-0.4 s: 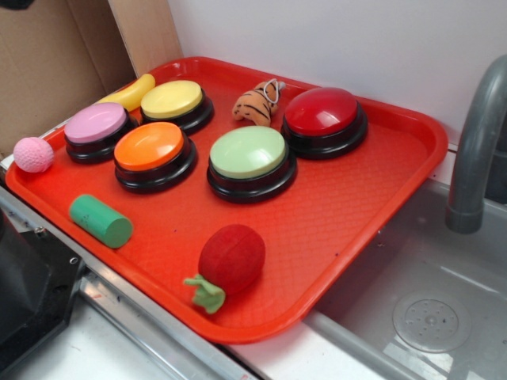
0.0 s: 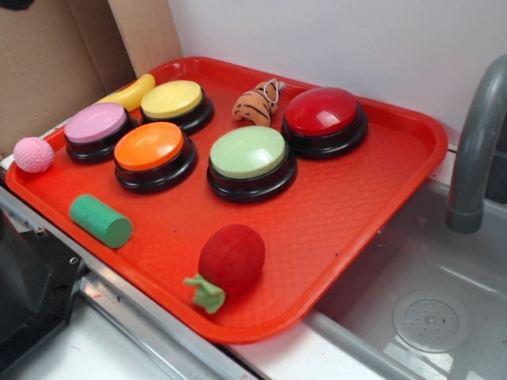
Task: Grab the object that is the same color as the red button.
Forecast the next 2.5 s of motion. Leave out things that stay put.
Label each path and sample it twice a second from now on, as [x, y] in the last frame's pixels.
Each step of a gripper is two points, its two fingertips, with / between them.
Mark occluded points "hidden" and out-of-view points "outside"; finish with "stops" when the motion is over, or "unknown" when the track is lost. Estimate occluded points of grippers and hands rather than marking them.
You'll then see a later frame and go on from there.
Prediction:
red plush strawberry: [227, 265] [227, 265] [227, 265] [226, 266] [221, 268] [196, 234]
robot's right gripper: outside/[25, 8] [62, 64]/[109, 78] [156, 170]/[214, 185] [217, 247]/[277, 264] [226, 270]/[279, 287] [201, 205]/[238, 221]

